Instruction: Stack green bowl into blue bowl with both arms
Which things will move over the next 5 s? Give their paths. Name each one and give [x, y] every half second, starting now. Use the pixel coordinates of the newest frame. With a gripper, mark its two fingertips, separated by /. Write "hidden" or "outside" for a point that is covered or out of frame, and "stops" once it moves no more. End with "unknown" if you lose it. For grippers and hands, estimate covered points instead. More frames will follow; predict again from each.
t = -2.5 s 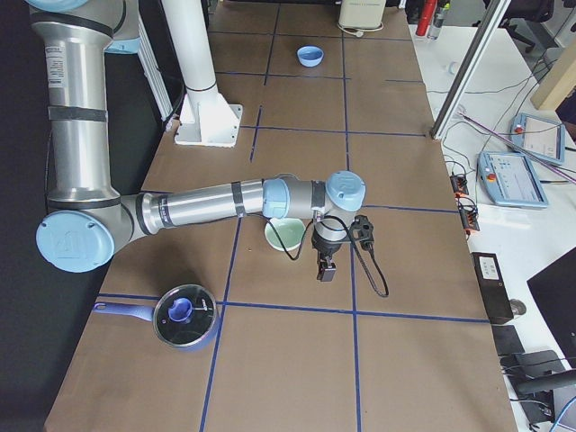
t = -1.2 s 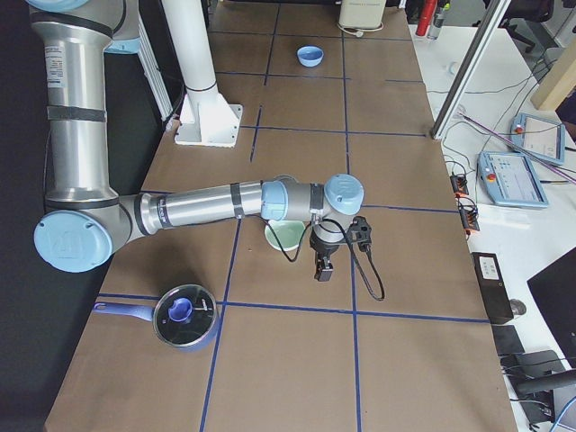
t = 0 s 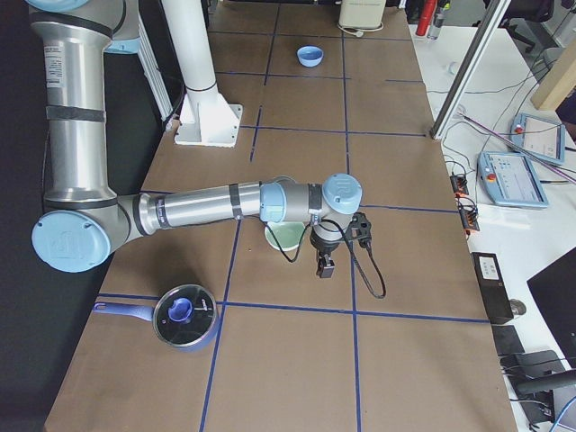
blue bowl: [310, 56] [310, 56] [310, 56] [313, 63] [319, 77] [319, 93] [314, 111] [311, 123] stops
green bowl: [285, 233] [285, 233] [285, 233] [285, 233] [285, 233] [285, 233] [285, 233] [285, 233] [285, 232] [285, 231] [290, 215]
left gripper: [323, 278]/[325, 274] [324, 276]/[324, 272] [325, 274]/[323, 269] [324, 270]/[321, 265] [320, 264]/[317, 260] [315, 261]/[312, 256] [309, 261]/[307, 255] [304, 261]/[302, 255] [299, 264]/[298, 257] [295, 267]/[294, 259] [296, 247]/[296, 241]
right gripper: outside outside [307, 54]/[307, 50] [310, 60]/[310, 57] [317, 73]/[317, 71] [317, 89]/[317, 86] [312, 106]/[312, 104] [312, 115]/[311, 112] [320, 108]/[319, 104] [329, 100]/[326, 96] [337, 82]/[334, 78]

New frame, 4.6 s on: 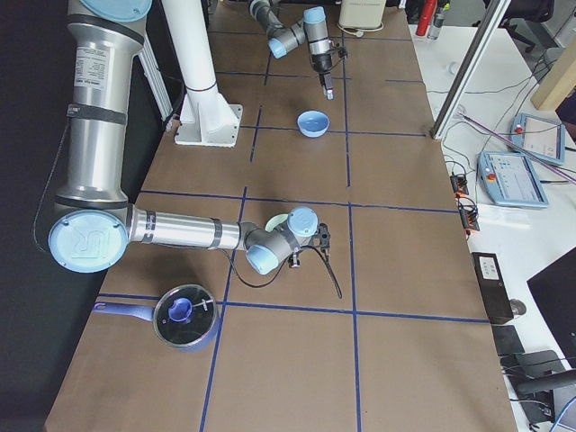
green bowl: [285, 231] [291, 211] [304, 164] [312, 124] [311, 110] [312, 112] [312, 116] [313, 120] stops
left gripper: [294, 267]/[293, 259] [296, 243]/[296, 238] [307, 188]/[307, 183] [315, 141]/[314, 137] [314, 124]/[313, 121] [316, 124]/[315, 120] [318, 127]/[317, 122] [321, 131]/[319, 125] [332, 180]/[330, 174] [346, 242]/[344, 236] [356, 291]/[354, 285]
right gripper: [330, 99]/[328, 95] [338, 79]/[335, 75] [344, 62]/[341, 60] [346, 55]/[343, 53] [346, 54]/[342, 52] [344, 55]/[341, 53] [342, 56]/[339, 54] [341, 57]/[338, 55] outside outside outside

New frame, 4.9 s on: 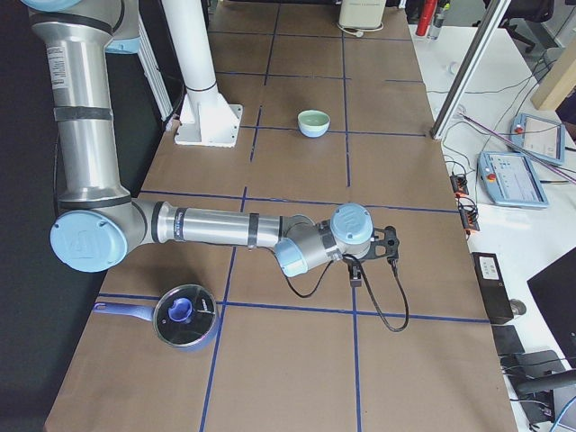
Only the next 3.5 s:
left gripper: [356, 287]/[355, 282] [356, 300]/[353, 294] [356, 303]/[351, 298] [353, 291]/[349, 286] [351, 278]/[347, 274] [347, 273]/[343, 270] [342, 270]/[339, 267] [334, 268]/[332, 264]

